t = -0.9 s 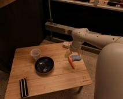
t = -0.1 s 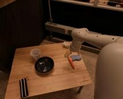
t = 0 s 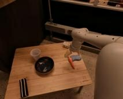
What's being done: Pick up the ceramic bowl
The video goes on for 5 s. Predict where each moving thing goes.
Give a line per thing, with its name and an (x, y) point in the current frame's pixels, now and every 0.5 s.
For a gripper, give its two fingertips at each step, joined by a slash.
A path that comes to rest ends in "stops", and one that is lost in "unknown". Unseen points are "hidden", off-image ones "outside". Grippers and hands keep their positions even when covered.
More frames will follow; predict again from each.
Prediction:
robot's right gripper: (65, 56)/(76, 54) (65, 56)/(76, 54) (65, 56)/(76, 54) (65, 56)/(76, 54) (62, 58)/(73, 54) (54, 63)/(64, 57) (53, 62)/(64, 56) (48, 58)/(58, 52) (46, 63)/(56, 57) (46, 64)/(56, 60) (45, 66)/(55, 62)

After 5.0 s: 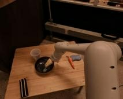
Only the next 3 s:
black ceramic bowl: (44, 65) (44, 65) (44, 66) (43, 66) (44, 65) (45, 63) (46, 62)
robot's right gripper: (45, 66)/(55, 62) (44, 66)/(54, 63) (46, 67)/(52, 64) (46, 67)/(52, 65) (48, 67)/(50, 66) (51, 65)/(52, 65) (53, 57)/(54, 57)

